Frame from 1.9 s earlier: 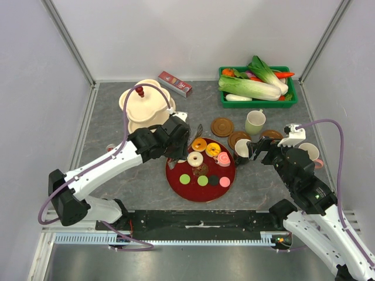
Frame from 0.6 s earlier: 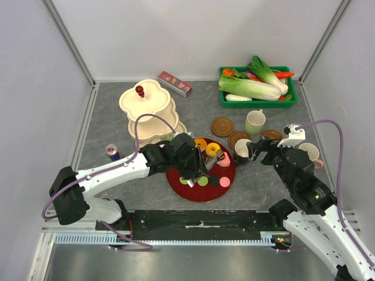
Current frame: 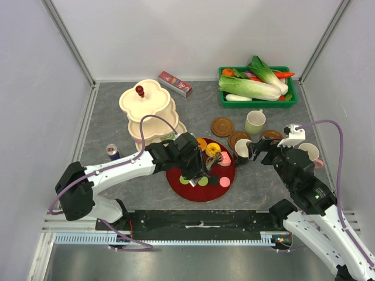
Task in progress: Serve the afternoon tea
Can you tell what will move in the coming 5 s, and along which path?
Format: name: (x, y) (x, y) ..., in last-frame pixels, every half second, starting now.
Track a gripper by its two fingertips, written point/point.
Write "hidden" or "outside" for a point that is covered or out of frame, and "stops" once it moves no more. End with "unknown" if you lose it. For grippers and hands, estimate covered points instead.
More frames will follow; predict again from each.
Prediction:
metal tongs: (207, 167) (209, 169) (208, 168) (201, 166) (192, 157) (186, 153) (184, 153) (182, 147) (178, 145) (174, 145) (172, 143)
pink swirl cake: (224, 159) (225, 158) (225, 159) (220, 157) (209, 148) (203, 144) (200, 143) (194, 134) (186, 127) hidden hidden
robot's left gripper: (201, 178)/(209, 175) (204, 179)/(211, 177) (205, 179)/(210, 177) (199, 179)/(205, 177) (187, 166)/(192, 164) (185, 162)/(189, 160) (179, 163)/(184, 161) (183, 156)/(187, 154) (178, 151)/(181, 148) (175, 148)/(177, 145) (172, 147)/(174, 144)

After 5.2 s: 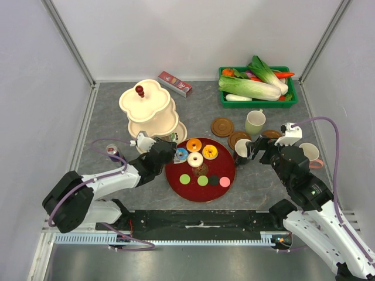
metal tongs: (172, 142) (172, 141) (172, 141) (171, 141) (170, 143) (173, 147) (176, 149) (188, 152) (189, 158) (176, 171) (175, 180)
robot's left gripper: (172, 147)/(174, 143) (172, 145)/(175, 140) (172, 145)/(175, 139) (171, 146)/(175, 140) (171, 148)/(174, 143) (174, 154)/(177, 149) (177, 158)/(181, 154) (186, 161)/(191, 159) (183, 168)/(190, 168) (169, 179)/(178, 181) (167, 187)/(176, 190)

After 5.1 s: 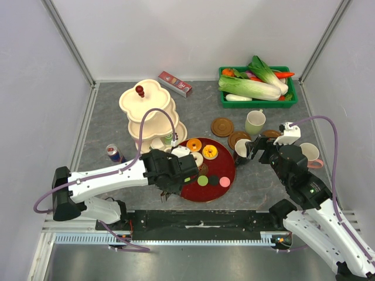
metal tongs: (175, 183) (175, 190) (176, 190) (177, 191) (178, 192) (180, 193) (182, 195) (183, 195) (183, 192) (181, 178) (171, 154)
robot's left gripper: (167, 187)/(176, 191) (165, 192)/(175, 197) (168, 192)/(178, 197) (169, 193)/(179, 198) (171, 195)/(181, 200) (173, 195)/(183, 201) (177, 197)/(186, 202) (178, 197)/(185, 202) (178, 196)/(185, 200) (181, 184)/(188, 187) (165, 152)/(173, 153)

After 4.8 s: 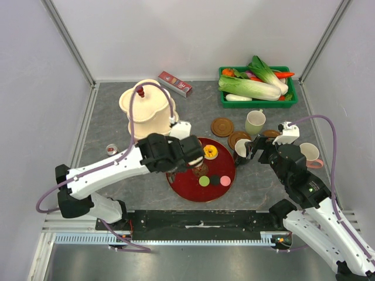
metal tongs: (175, 160) (162, 142) (160, 142) (163, 141) (163, 141) (164, 138) (173, 151) (185, 169) (187, 188) (186, 192) (188, 193)
robot's left gripper: (172, 162)/(180, 164) (158, 145)/(165, 145) (153, 145)/(160, 145) (158, 146)/(167, 146) (157, 146)/(168, 146) (158, 140)/(168, 140) (170, 144)/(180, 146) (183, 169)/(193, 174) (177, 193)/(186, 199) (178, 197)/(187, 204) (179, 196)/(188, 203)

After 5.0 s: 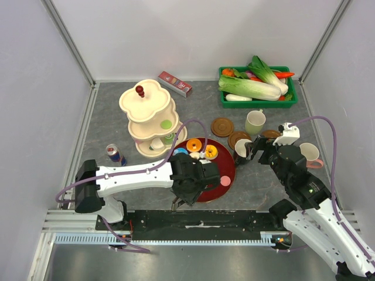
metal tongs: (188, 193) (198, 193) (199, 192) (195, 193) (193, 193) (193, 191) (193, 186) (181, 159) (164, 148) (154, 146) (150, 146)
robot's left gripper: (179, 195)/(188, 202) (186, 194)/(195, 202) (188, 194)/(197, 202) (183, 195)/(191, 203) (182, 196)/(190, 203) (183, 196)/(189, 202) (186, 189)/(192, 194) (178, 158)/(186, 161) (158, 149)/(166, 150) (147, 149)/(155, 149) (142, 150)/(150, 150)

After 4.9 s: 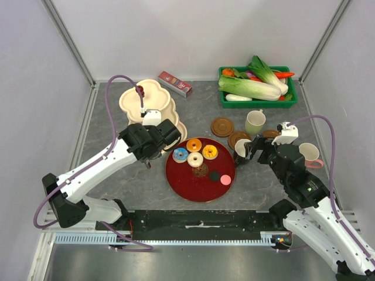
metal tongs: (150, 146) (149, 146) (148, 145) (147, 145) (155, 145) (181, 152) (196, 168) (204, 181) (205, 183) (207, 184) (209, 183)
robot's left gripper: (143, 150)/(150, 150) (141, 151)/(151, 150) (141, 150)/(151, 149) (142, 153)/(152, 154) (148, 154)/(158, 155) (172, 156)/(184, 160) (188, 177)/(198, 185) (190, 185)/(199, 194) (191, 187)/(200, 196) stops

